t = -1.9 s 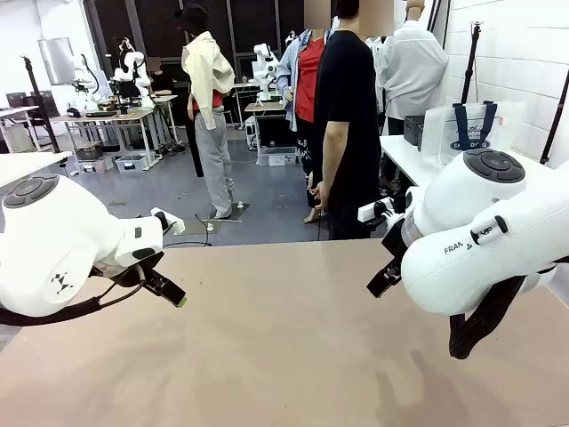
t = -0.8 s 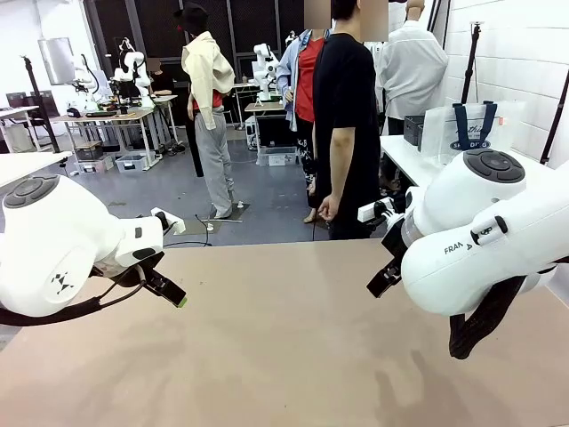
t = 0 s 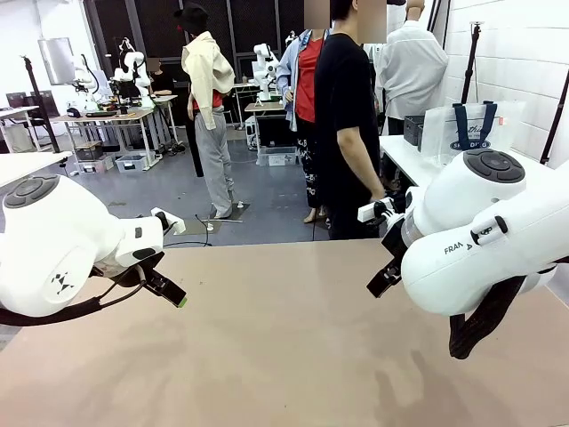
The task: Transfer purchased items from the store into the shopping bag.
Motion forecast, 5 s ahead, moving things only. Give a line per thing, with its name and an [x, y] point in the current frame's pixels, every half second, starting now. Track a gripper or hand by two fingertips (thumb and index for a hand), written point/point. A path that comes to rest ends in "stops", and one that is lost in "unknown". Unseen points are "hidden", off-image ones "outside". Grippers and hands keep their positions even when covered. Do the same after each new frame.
translucent tote bag with navy handles: [471, 137] [471, 137] [471, 137] [466, 135] [437, 135] [380, 152] [322, 180] [283, 224] [274, 260] [272, 269] [271, 270]
hand on the left: [387, 201]/[380, 210] [415, 164]/[408, 173] [431, 148]/[428, 156] [427, 142]/[426, 148] [393, 142]/[392, 148] [326, 152]/[325, 159] [286, 166]/[288, 174] [274, 170]/[270, 181] [256, 192]/[248, 203] [249, 200]/[242, 211] [249, 200]/[243, 212]
hand on the right: outside [437, 106]/[450, 101] outside [503, 118]/[513, 123] [480, 118]/[491, 121] [433, 141]/[446, 143] [364, 175]/[362, 183] [299, 238]/[290, 246] [281, 267]/[265, 285] [284, 271]/[268, 299] [335, 234]/[333, 251]
robot's right gripper: [402, 272]/[373, 294] [402, 272]/[373, 294] [402, 272]/[373, 294] [402, 272]/[373, 294] [402, 272]/[373, 294] [402, 272]/[373, 294] [402, 272]/[373, 294] [402, 272]/[373, 294] [402, 272]/[373, 294] [402, 272]/[373, 294] [386, 278]/[356, 298]

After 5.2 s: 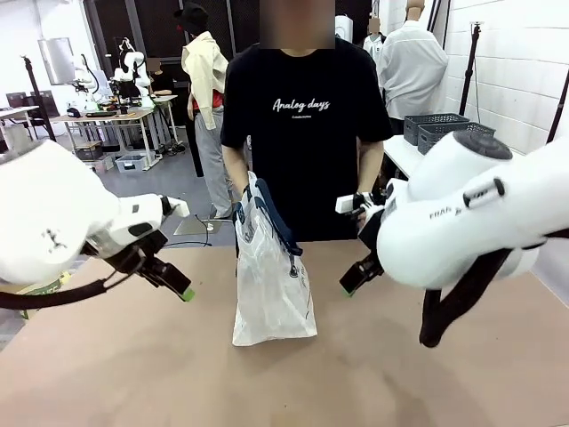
dark grey plastic basket: [455, 141] hidden hidden [455, 141] [455, 141] [455, 141] [455, 141] [456, 141] [458, 133] [456, 121] [445, 141]
hand on the left: [249, 200]/[244, 212] [247, 202]/[242, 213] [248, 203]/[242, 213] [248, 203]/[243, 213] [247, 205]/[244, 216] [306, 232]/[299, 240] [366, 226]/[360, 234] [378, 225]/[372, 233] [407, 184]/[405, 196] [436, 113]/[445, 131] [421, 138]/[429, 150]
hand on the right: [360, 216]/[365, 227] [364, 216]/[370, 227] [364, 215]/[370, 225] [363, 213]/[370, 222] outside [367, 171]/[371, 175] [420, 129]/[421, 136] [427, 128]/[425, 136] [426, 121]/[427, 129] [421, 111]/[425, 118] [406, 124]/[411, 131]
robot's left gripper: [190, 299]/[163, 285] [180, 248]/[152, 240] [196, 224]/[168, 219] [208, 210]/[178, 211] [227, 197]/[196, 208] [232, 192]/[202, 206] [245, 194]/[214, 209] [247, 193]/[216, 211] [246, 199]/[216, 217] [251, 209]/[221, 227] [252, 212]/[224, 227]
robot's right gripper: [376, 274]/[345, 293] [373, 229]/[344, 245] [361, 200]/[333, 215] [353, 187]/[321, 200] [319, 164]/[285, 176] [307, 162]/[274, 174] [293, 169]/[257, 178] [288, 180]/[252, 188] [290, 187]/[254, 195] [291, 193]/[255, 200] [291, 195]/[256, 202]

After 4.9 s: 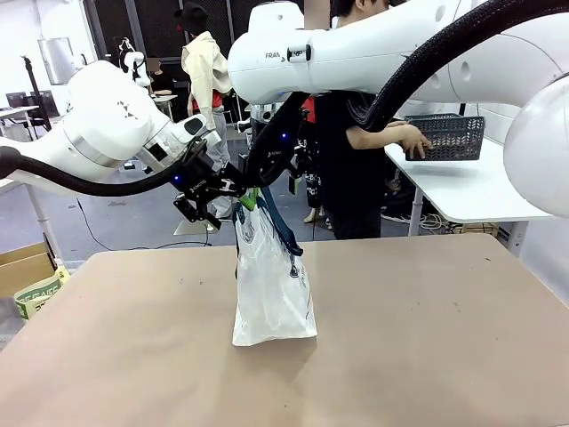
translucent tote bag with navy handles: [271, 270] [270, 268] [264, 259] [262, 254] [266, 250] [268, 251] stops
dark grey plastic basket: [445, 138] [446, 156] [427, 174] [416, 194] [426, 223] [442, 254] [454, 280] stops
brown spiral notebook: hidden hidden hidden [412, 196] [415, 222] [427, 251] [436, 274] [436, 275] [437, 272] [435, 256] [408, 223]
yellow-handled screwdriver: hidden hidden hidden hidden [407, 252] [418, 291] [427, 322] stops
hand on the left: [425, 139]/[432, 148] [404, 133]/[414, 159] [379, 150]/[387, 173] [363, 165]/[368, 188] [372, 183]/[372, 209] [382, 206]/[381, 234] [389, 224]/[386, 252] [386, 219]/[381, 241] [375, 207]/[381, 213] [375, 187]/[385, 195] [364, 175]/[373, 184]
hand on the right: [408, 122]/[413, 129] [400, 132]/[403, 141] [389, 146]/[394, 156] [384, 160]/[392, 172] [397, 179]/[407, 192] [409, 198]/[422, 214] [417, 211]/[434, 228] [417, 213]/[438, 225] [432, 250]/[458, 254] [439, 235]/[462, 243] [435, 249]/[457, 259]
robot's left gripper: [252, 210]/[222, 227] [248, 217]/[231, 226] [238, 221]/[236, 222] [219, 227]/[218, 227] [201, 230]/[201, 230] [195, 239]/[195, 239] [206, 235]/[206, 235] [211, 238]/[211, 238] stops
robot's right gripper: [291, 194]/[256, 202] [288, 199]/[265, 204] [282, 201]/[279, 201] [319, 202]/[318, 202] [329, 201]/[329, 201] [337, 205]/[336, 205] [334, 204]/[333, 204] stops

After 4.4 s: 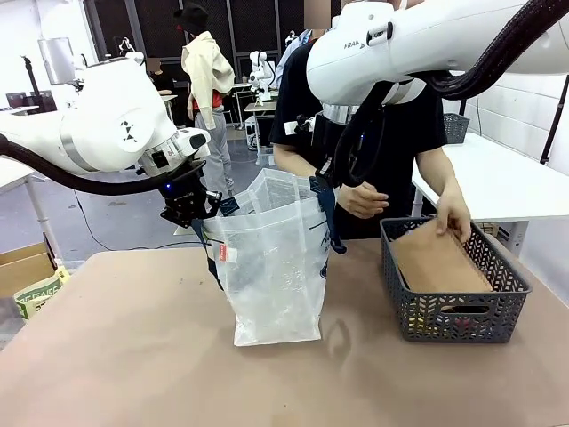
brown spiral notebook: [440, 262] [413, 230] [386, 197] [363, 171] [326, 134] [289, 97] [254, 98] [266, 187] [271, 236] [270, 258] [269, 280]
black tape dispenser: hidden hidden hidden [445, 278] [427, 225] [410, 171] [362, 149] hidden hidden hidden [265, 198]
hand on the left: [377, 189]/[388, 197] [366, 177]/[376, 186] [355, 165]/[364, 175] [344, 156]/[351, 165] [310, 120]/[319, 134] [276, 84]/[287, 102] [254, 78]/[248, 93] [259, 158]/[246, 169] [259, 179]/[246, 188] [255, 160]/[247, 169] [251, 141]/[248, 149]
hand on the right: [440, 232]/[463, 240] [436, 246]/[458, 256] [431, 259]/[453, 272] [425, 268]/[448, 285] [415, 213]/[427, 233] [404, 158]/[407, 182] [365, 133]/[357, 160] [349, 147]/[343, 166] [320, 162]/[321, 178] [282, 177]/[293, 192] [244, 192]/[265, 206]
robot's left gripper: [211, 238]/[211, 238] [211, 238]/[211, 238] [211, 238]/[211, 238] [211, 238]/[211, 238] [212, 236]/[212, 236] [214, 226]/[214, 226] stops

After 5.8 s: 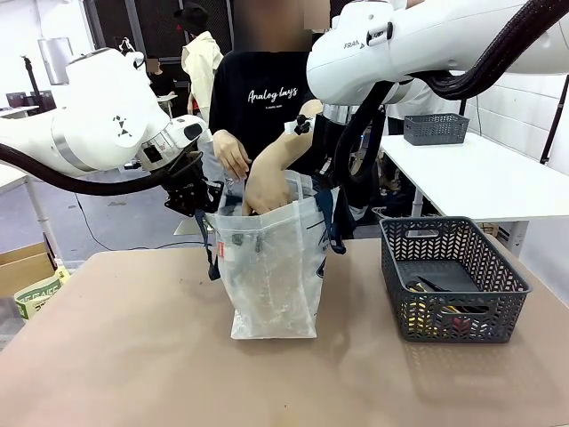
black tape dispenser: [260, 237] [281, 294] [288, 318] stops
yellow utility knife: [436, 300] [436, 300] [436, 300] hidden hidden hidden hidden [423, 207] [265, 91] hidden hidden
white tube with blue cap: hidden hidden hidden hidden hidden [453, 309] [475, 273] [474, 178] hidden [258, 92] [254, 159]
slim black tool: [452, 295] [452, 295] [452, 295] [452, 295] [452, 295] [453, 295] [461, 265] [461, 185] hidden [268, 120] [264, 167]
hand on the left: [249, 161]/[247, 173] [251, 162]/[248, 174] [289, 164]/[287, 175] [344, 193]/[341, 203] [390, 238]/[383, 250] [429, 275]/[419, 286] [427, 247]/[423, 257] [389, 180]/[394, 194] [294, 109]/[302, 123] [265, 150]/[266, 176] [259, 147]/[262, 165]
hand on the right: [244, 219]/[259, 240] [237, 208]/[251, 217] [315, 186]/[328, 193] [387, 205]/[400, 217] [409, 249]/[427, 267] [431, 287]/[452, 307] [455, 265]/[477, 278] [463, 180]/[484, 184] [392, 98]/[404, 93] [277, 86]/[275, 77] [253, 149]/[255, 154]

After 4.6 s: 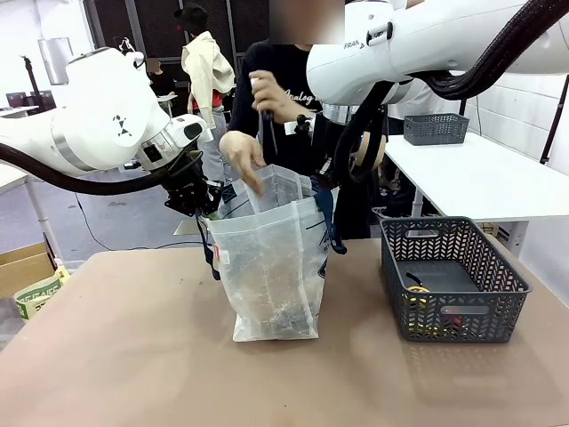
white tube with blue cap: [258, 92] [253, 176] hidden hidden hidden hidden hidden hidden hidden hidden hidden
slim black tool: [268, 120] [263, 179] hidden hidden hidden hidden hidden hidden hidden hidden hidden
yellow tape measure: [418, 295] [418, 295] [418, 295] [418, 295] [418, 295] [418, 294] [420, 285] [329, 187] [274, 196] [291, 276] [309, 290]
yellow-handled screwdriver: [432, 330] [432, 330] [432, 330] [432, 330] [432, 330] [432, 330] [436, 307] hidden hidden [264, 169] hidden
hand on the left: [264, 165]/[263, 193] [258, 142]/[261, 157] [261, 133]/[265, 141] [311, 158]/[317, 170] [427, 274]/[414, 286] [430, 278]/[418, 286] [438, 269]/[429, 283] [334, 176]/[331, 194] [266, 145]/[264, 157] [260, 165]/[255, 172] [253, 163]/[248, 175]
hand on the right: [255, 85]/[250, 75] [253, 165]/[257, 173] [245, 208]/[257, 213] [365, 160]/[372, 172] [437, 270]/[451, 287] [426, 295]/[449, 314] [433, 299]/[447, 312] [417, 209]/[429, 220] [336, 129]/[337, 138] [253, 157]/[259, 163] [245, 190]/[258, 197]

